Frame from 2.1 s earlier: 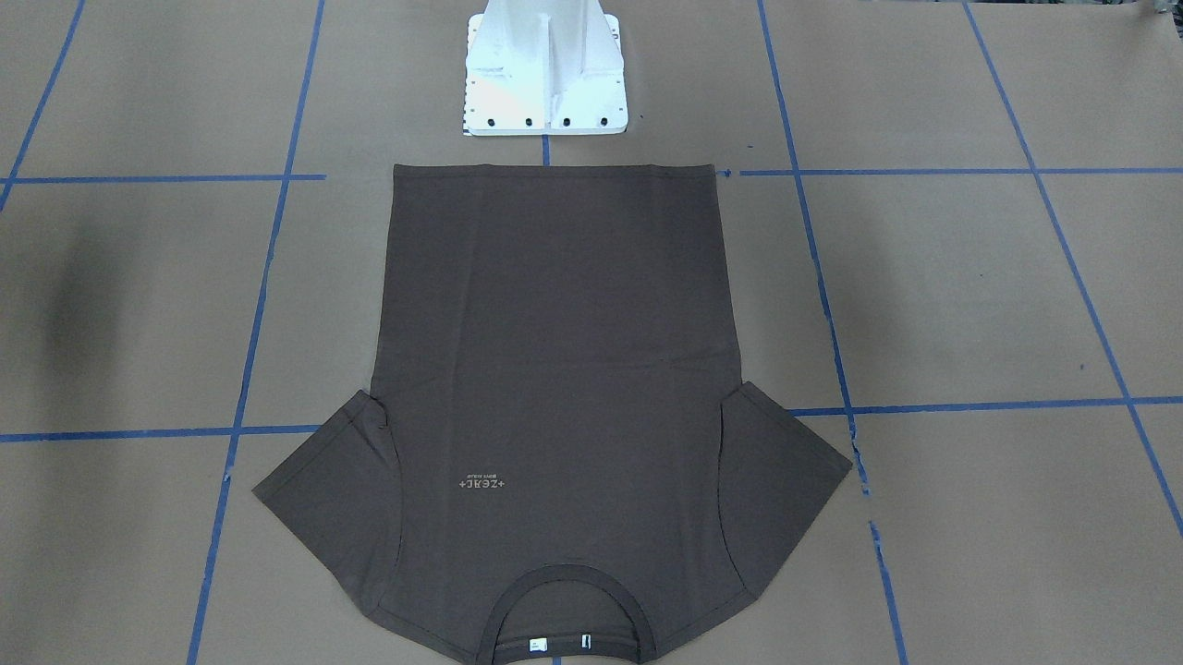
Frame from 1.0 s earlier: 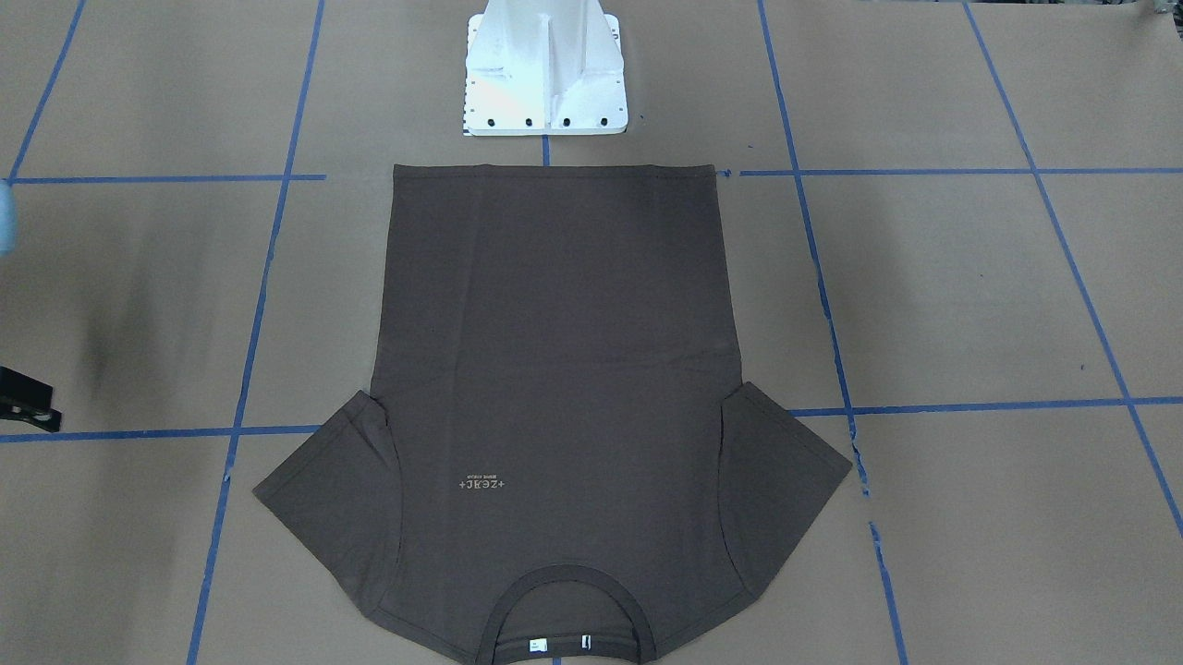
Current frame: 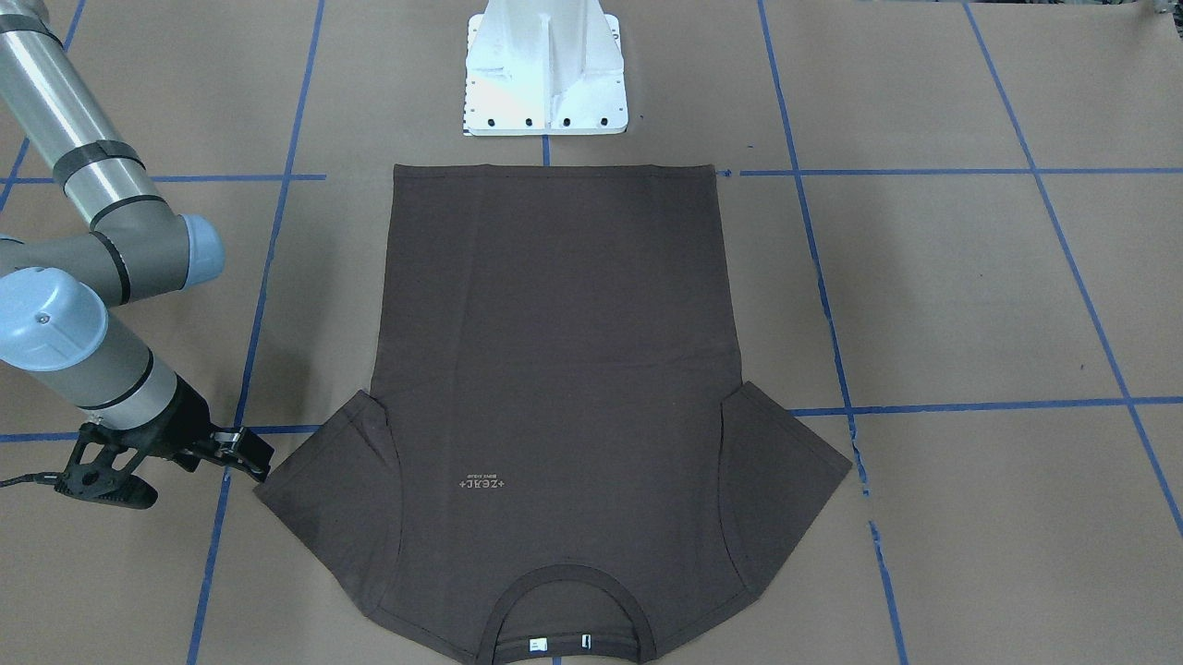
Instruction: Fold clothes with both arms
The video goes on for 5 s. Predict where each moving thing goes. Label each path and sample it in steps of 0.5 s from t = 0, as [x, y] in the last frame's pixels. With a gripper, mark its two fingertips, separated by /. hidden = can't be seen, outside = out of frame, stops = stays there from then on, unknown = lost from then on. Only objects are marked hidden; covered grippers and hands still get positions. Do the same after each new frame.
robot's left gripper: outside outside outside outside outside outside outside [1111, 342]/[1044, 317] [945, 396]/[885, 390] [863, 435]/[807, 445] [857, 463]/[815, 472]
robot's right gripper: [270, 484]/[208, 475] [279, 502]/[221, 493] [277, 498]/[234, 491] [270, 494]/[250, 491] [288, 484]/[287, 484] [386, 483]/[385, 483] [488, 487]/[485, 486] [542, 471]/[483, 470] [413, 457]/[344, 455] [334, 462]/[268, 461] [336, 462]/[269, 461]

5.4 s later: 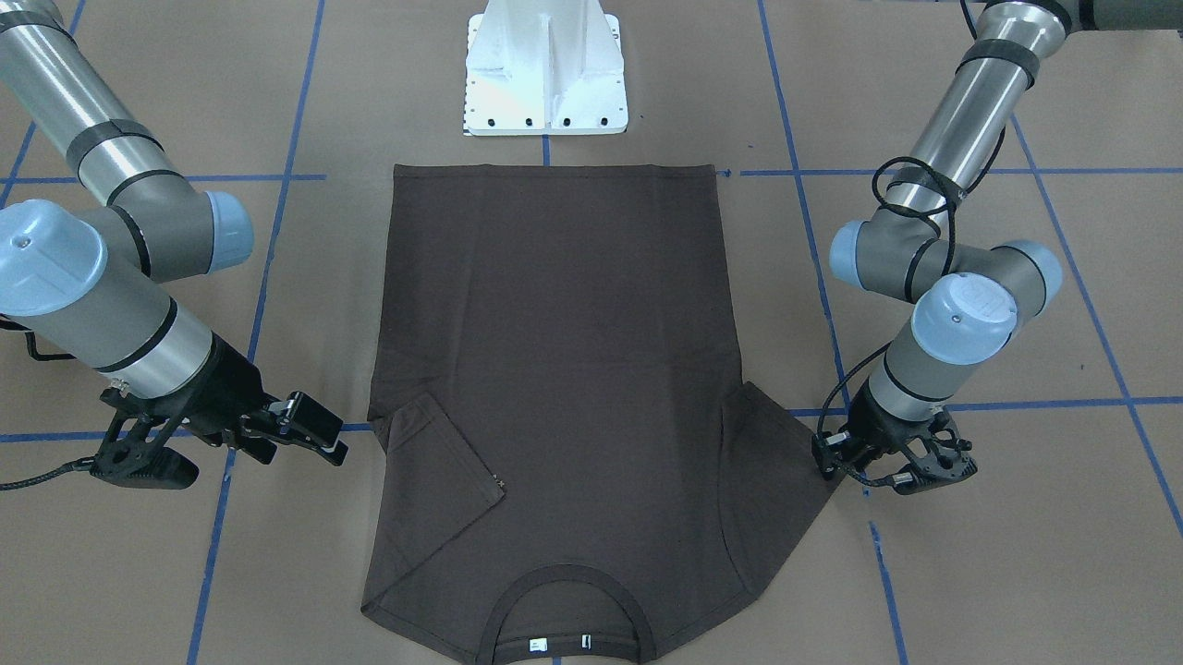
robot's left gripper: [850, 468]/[822, 474] [817, 477]/[815, 478] [759, 488]/[757, 488] [686, 471]/[678, 473] [656, 373]/[607, 375] [664, 307]/[616, 304] [669, 306]/[622, 304] [671, 307]/[624, 307] [671, 308]/[625, 308] [674, 309]/[628, 309] [695, 246]/[656, 250]
robot's right gripper: [341, 460]/[275, 459] [338, 462]/[273, 460] [336, 463]/[270, 461] [339, 459]/[274, 456] [400, 367]/[345, 361] [421, 244]/[377, 232] [436, 178]/[395, 162] [423, 175]/[389, 160] [420, 178]/[393, 165] [404, 176]/[402, 176] [410, 168]/[409, 168]

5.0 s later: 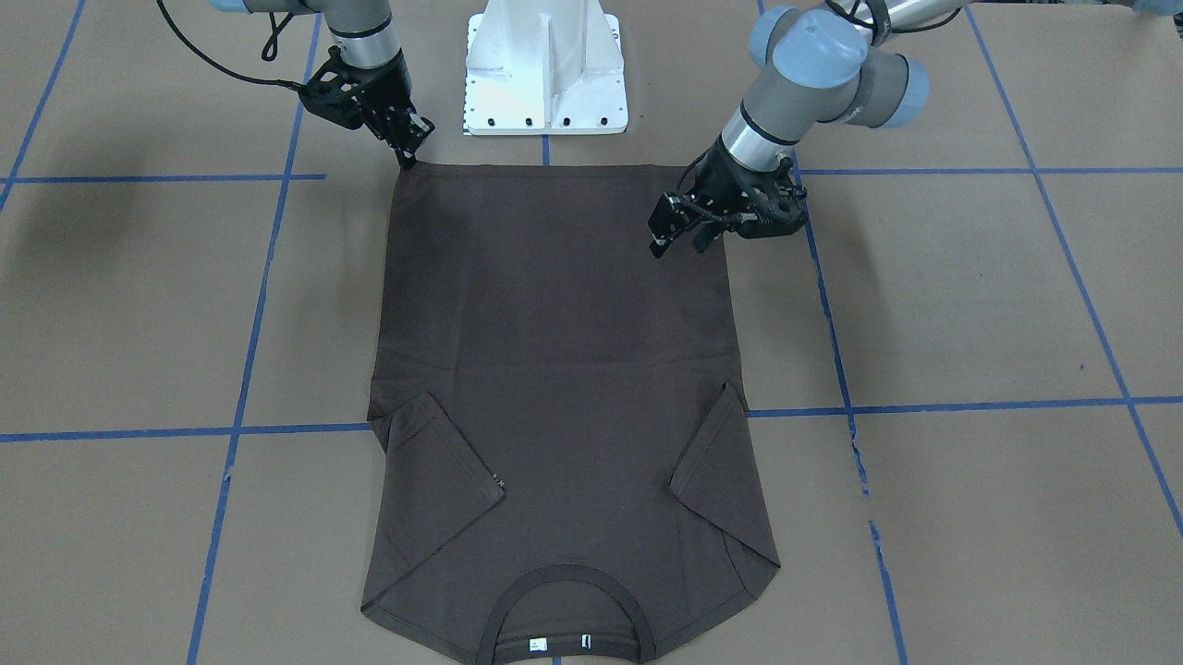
dark brown T-shirt: [562, 416] [562, 416] [562, 416] [562, 416] [561, 409] [554, 362] [548, 314] [555, 343] [563, 377] [570, 407] [572, 411]
robot's left gripper: [694, 251]/[655, 255] [718, 199]/[685, 208] [715, 168]/[684, 180] [713, 162]/[684, 174] [705, 168]/[695, 172] [687, 145]/[686, 145] [663, 54]/[663, 54] [673, 98]/[672, 98] [717, 249]/[716, 249] [768, 402]/[767, 402] [796, 447]/[774, 455]
robot's right gripper: [410, 168]/[409, 168] [411, 168]/[410, 167] [410, 168]/[409, 168] [409, 169]/[408, 168] [409, 169]/[408, 169] [404, 156]/[403, 156] [366, 86]/[365, 86] [363, 148]/[362, 148] [376, 299]/[375, 298] [392, 450]/[390, 449] [409, 509]/[394, 501]

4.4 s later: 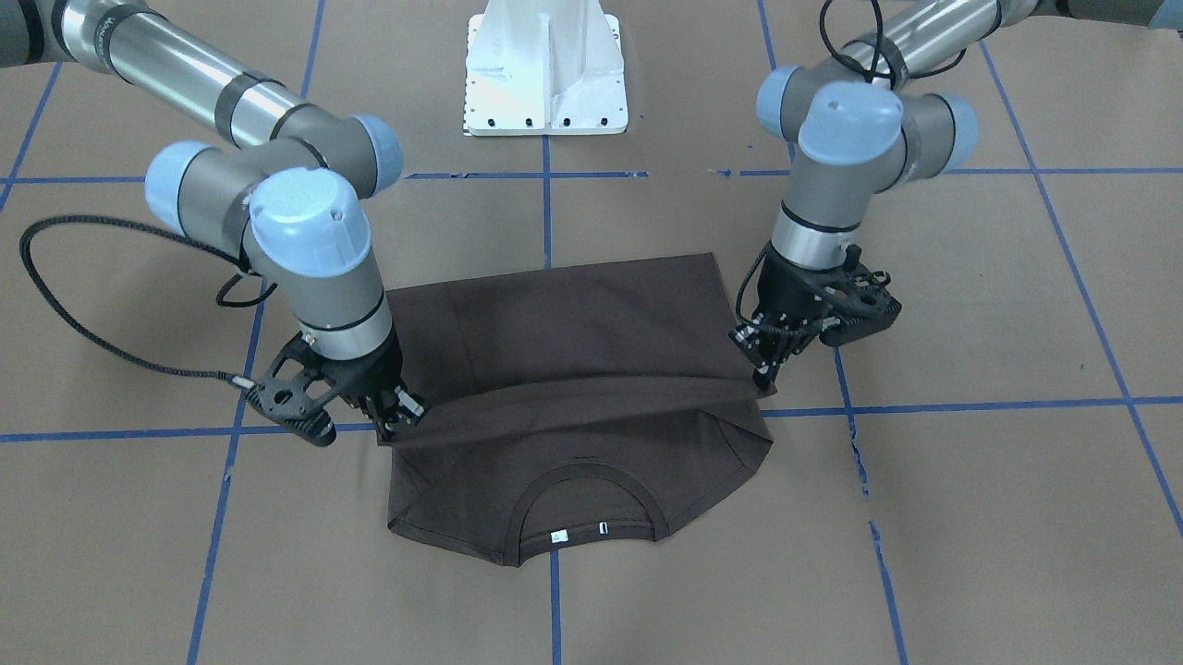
robot's left gripper: [761, 381]/[760, 381] [794, 449]/[781, 454] [783, 417]/[741, 427] [772, 393]/[729, 402] [782, 389]/[740, 398] [779, 388]/[737, 396] [779, 386]/[737, 394] [779, 384]/[737, 392] [789, 379]/[748, 387] stops
robot's right gripper: [389, 430]/[388, 429] [404, 504]/[395, 499] [419, 469]/[372, 447] [424, 352]/[374, 329] [420, 335]/[372, 312] [406, 332]/[359, 306] [406, 327]/[362, 303] [393, 321]/[372, 310] [390, 313]/[390, 313] [383, 300]/[383, 300] [393, 325]/[379, 315]

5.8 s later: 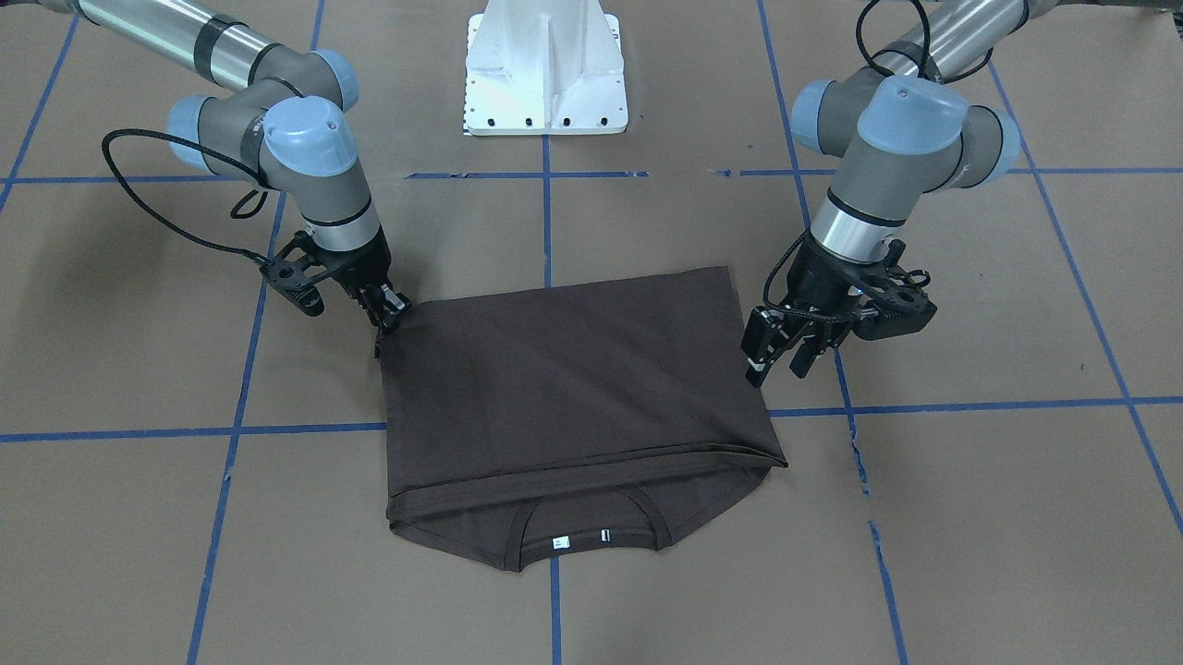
dark brown T-shirt: [573, 414] [571, 412] [518, 330] [459, 238] [457, 237] [457, 238] [457, 238] [476, 258] [507, 287] [533, 325] [557, 366]
robot's left gripper: [794, 376]/[753, 385] [793, 375]/[752, 383] [786, 367]/[744, 374] [732, 312]/[692, 315] [653, 215]/[618, 221] [652, 202]/[621, 210] [649, 224]/[635, 228] [634, 218]/[632, 218] [691, 320]/[689, 321] [701, 506]/[699, 507] [675, 507]/[650, 515]
robot's right gripper: [392, 334]/[380, 324] [389, 325]/[387, 324] [373, 183]/[370, 182] [376, 69]/[371, 66] [393, 87]/[347, 68] [388, 114]/[337, 91] [390, 118]/[339, 94] [396, 116]/[344, 93] [403, 140]/[352, 117] [447, 217]/[397, 196] [488, 268]/[435, 247]

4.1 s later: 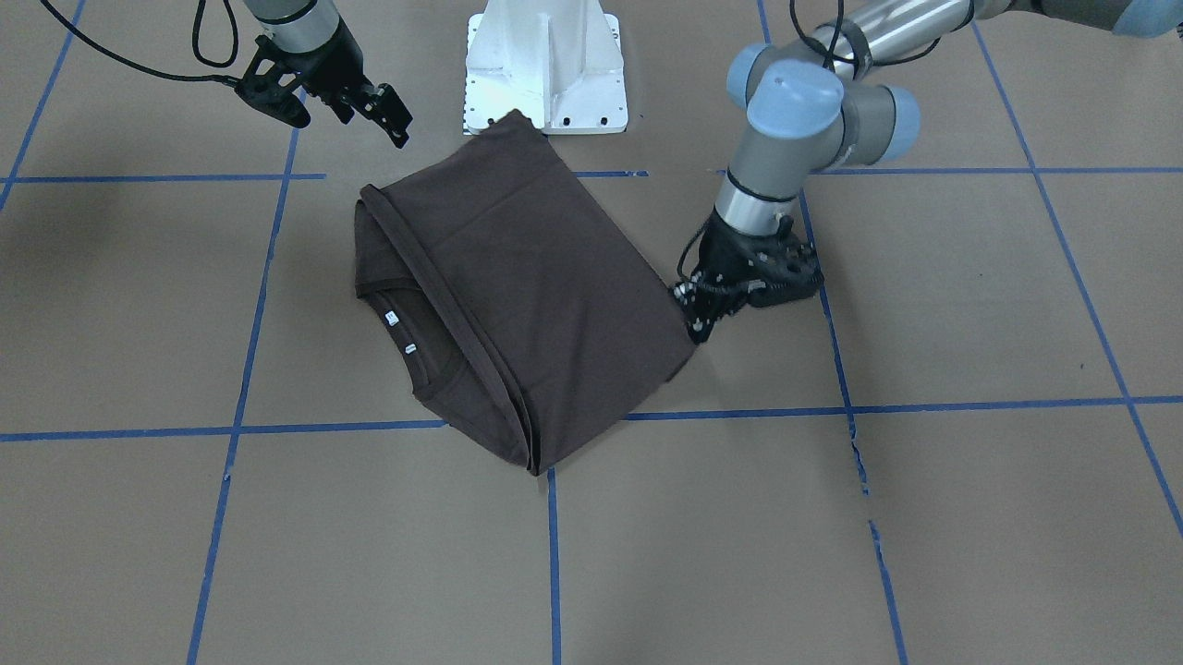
dark brown T-shirt: [516, 296] [539, 336] [563, 377] [575, 397] stops
robot's left gripper: [702, 380]/[700, 381] [698, 528]/[696, 529] [682, 479]/[644, 489] [712, 442]/[670, 450] [714, 441]/[673, 449] [715, 442]/[673, 449] [713, 436]/[672, 443] [735, 423]/[696, 428] [741, 421]/[702, 426] stops
robot's right gripper: [411, 160]/[361, 138] [456, 236]/[406, 214] [499, 273]/[443, 254] [518, 259]/[458, 252] [508, 250]/[449, 247] [452, 245]/[391, 243] [451, 229]/[389, 225] [489, 241]/[442, 222] [497, 256]/[461, 236] [498, 262]/[468, 244] [489, 256]/[482, 251]

